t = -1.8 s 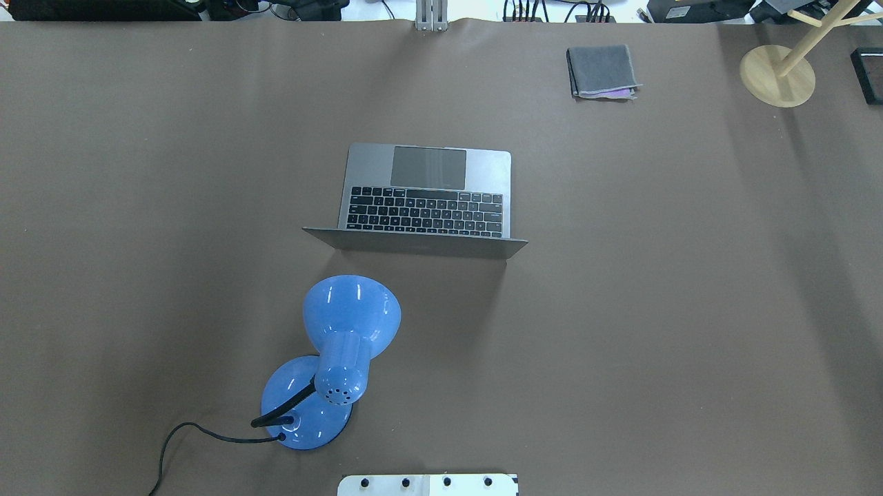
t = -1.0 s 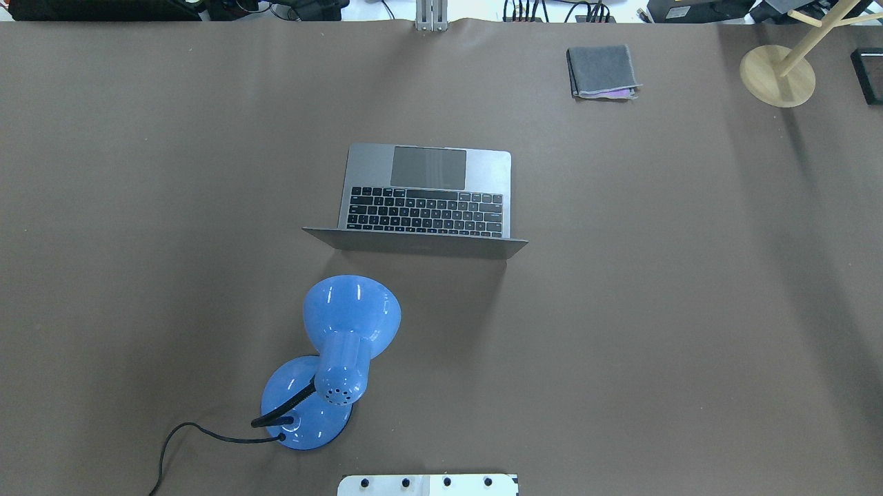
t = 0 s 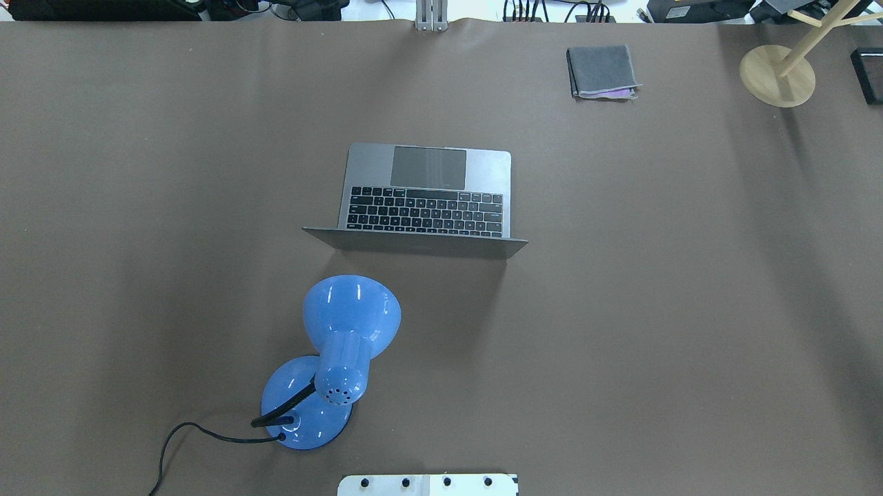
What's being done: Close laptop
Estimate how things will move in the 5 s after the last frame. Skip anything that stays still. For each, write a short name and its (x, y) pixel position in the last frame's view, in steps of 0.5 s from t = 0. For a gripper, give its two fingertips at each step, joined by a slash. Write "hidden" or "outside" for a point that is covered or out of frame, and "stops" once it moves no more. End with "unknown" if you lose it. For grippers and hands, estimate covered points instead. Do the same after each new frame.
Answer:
robot's left gripper: outside outside outside (17, 114)/(48, 127) (107, 146)/(107, 147) (181, 193)/(181, 193) (238, 233)/(238, 233) (277, 251)/(277, 251) (300, 261)/(300, 261) (318, 261)/(318, 261) (324, 260)/(324, 260)
robot's right gripper: outside outside outside outside (852, 214)/(852, 214) (763, 241)/(763, 241) (661, 285)/(661, 285) (597, 313)/(597, 313) (545, 313)/(545, 313) (521, 293)/(521, 293) (513, 270)/(513, 270)

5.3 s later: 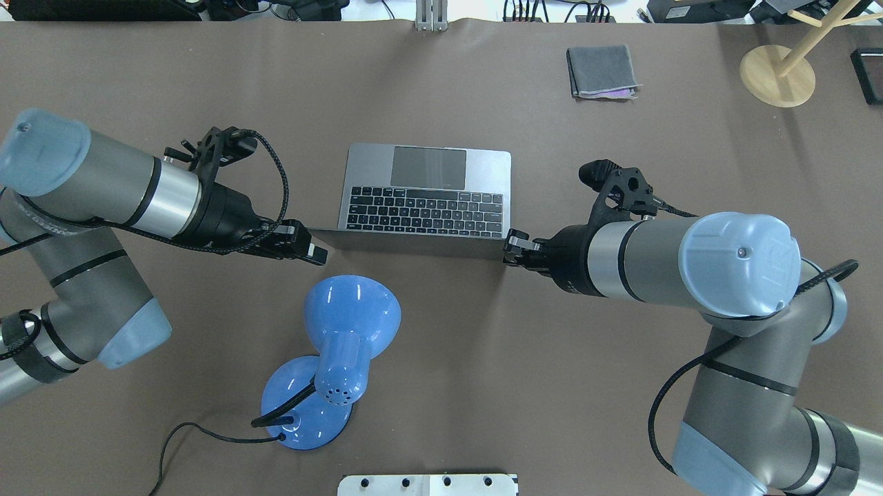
robot's left gripper: (325, 258)/(325, 258) (327, 254)/(327, 254) (335, 230)/(335, 230) (336, 197)/(336, 197) (337, 179)/(337, 179) (348, 161)/(348, 161) (351, 147)/(351, 147) (346, 148)/(346, 148) (353, 159)/(353, 159) (342, 150)/(342, 150) (256, 130)/(273, 133)
robot's right gripper: (507, 257)/(507, 257) (509, 231)/(509, 231) (514, 222)/(514, 222) (512, 211)/(512, 211) (511, 197)/(511, 197) (509, 179)/(509, 179) (506, 172)/(506, 172) (509, 176)/(509, 176) (510, 181)/(510, 181) (542, 163)/(542, 163) (628, 147)/(632, 148)

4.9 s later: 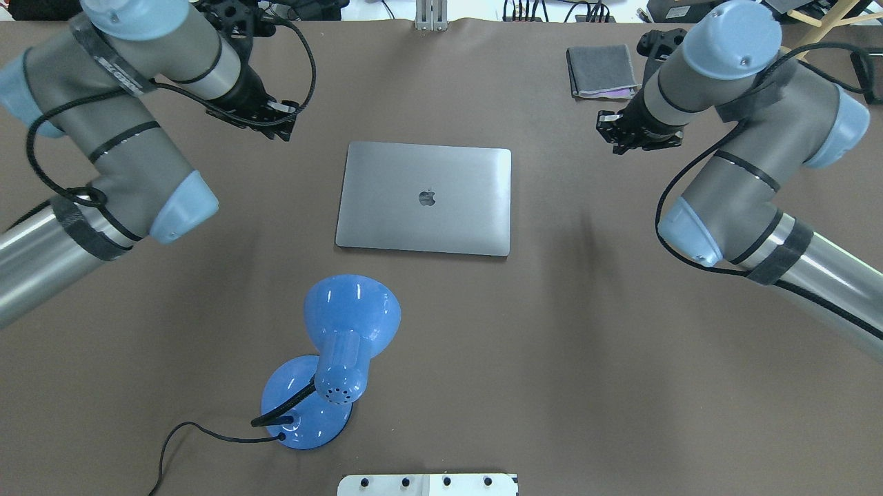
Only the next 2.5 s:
robot's left gripper: (281, 136)/(288, 137) (133, 91)/(180, 110) outside/(46, 115) outside outside outside
robot's right gripper: (614, 149)/(615, 150) (696, 138)/(736, 138) (821, 161)/(879, 157) outside outside outside

